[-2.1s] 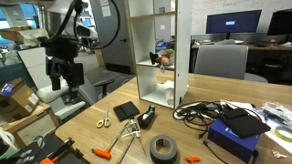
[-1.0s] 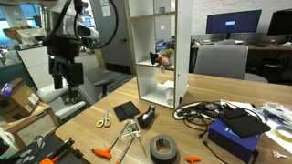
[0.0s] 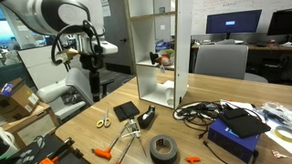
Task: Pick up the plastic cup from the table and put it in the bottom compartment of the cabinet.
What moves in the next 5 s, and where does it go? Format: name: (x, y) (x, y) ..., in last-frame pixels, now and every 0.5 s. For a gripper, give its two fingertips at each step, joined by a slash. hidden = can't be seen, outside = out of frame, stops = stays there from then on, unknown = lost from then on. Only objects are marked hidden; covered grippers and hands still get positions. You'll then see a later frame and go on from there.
clear plastic cup: (131, 129) (131, 129) (131, 129) (131, 129) (131, 129) (132, 130) (133, 130) (137, 125) (139, 105) (142, 85) (135, 81)
gripper: (96, 101)/(96, 91) (109, 105)/(109, 96) (121, 116)/(120, 106) (127, 126)/(126, 116) (127, 132)/(127, 122) (129, 138)/(129, 128) (133, 137)/(132, 131) (139, 130)/(139, 127) (151, 104)/(150, 103) (152, 80)/(151, 79) (136, 81)/(135, 80)

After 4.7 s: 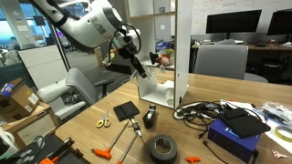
clear plastic cup: (143, 76) (129, 85) (131, 88) (134, 89) (139, 91) (145, 91) (151, 91) (156, 92) (158, 94) stops
gripper: (145, 78)/(144, 76) (131, 87)/(130, 86) (129, 97)/(128, 96) (135, 89)/(134, 89) (142, 91)/(141, 90) (147, 91)/(146, 90) (154, 86)/(152, 86) (159, 87)/(158, 87) (162, 88)/(161, 88) (162, 91)/(161, 90) (162, 91)/(161, 90)

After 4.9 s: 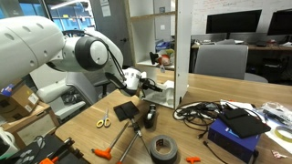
gripper: (162, 91)/(161, 90) (163, 91)/(159, 89) (163, 91)/(158, 89) (161, 91)/(156, 89) (156, 88)/(151, 86) (147, 84)/(143, 83) (128, 83)/(122, 83) (117, 83)/(108, 82) (121, 73)/(108, 73) (119, 61)/(104, 61) (116, 60)/(100, 60)

